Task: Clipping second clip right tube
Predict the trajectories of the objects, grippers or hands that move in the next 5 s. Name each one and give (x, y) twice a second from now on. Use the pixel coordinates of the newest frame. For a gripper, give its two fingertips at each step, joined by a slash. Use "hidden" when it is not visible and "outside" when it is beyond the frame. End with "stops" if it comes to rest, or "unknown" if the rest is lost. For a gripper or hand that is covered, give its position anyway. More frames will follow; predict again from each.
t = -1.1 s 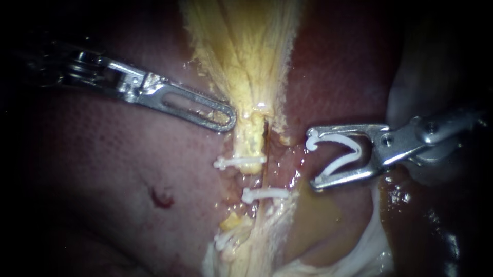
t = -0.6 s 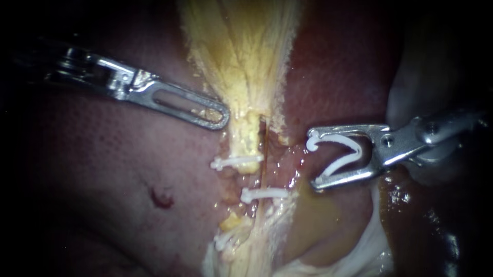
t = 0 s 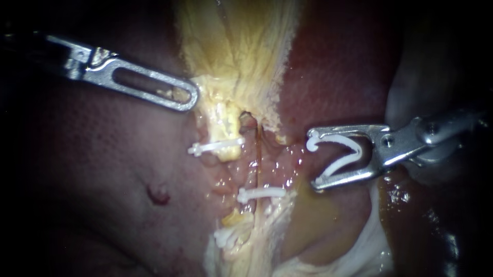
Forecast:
white surgical clip: (336, 155) (328, 161) (320, 166) (310, 175) (287, 174) (273, 180) (266, 190) (259, 200) stops
right gripper: (309, 132)/(313, 187) (302, 138)/(305, 191) (295, 145)/(296, 195) (284, 153)/(287, 199) (266, 154)/(263, 198) (253, 161)/(251, 205) (244, 172)/(246, 216) (234, 184)/(241, 228) (233, 185)/(240, 230) (234, 187)/(242, 227) (232, 190)/(237, 222)

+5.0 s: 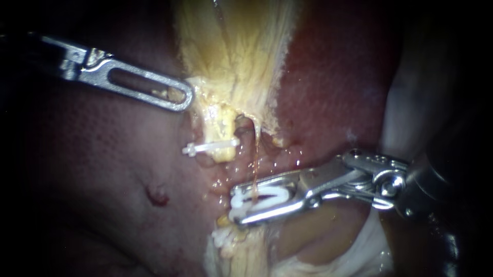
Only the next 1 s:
right gripper: (232, 190)/(237, 222) (229, 196)/(232, 219) (232, 200)/(235, 214)

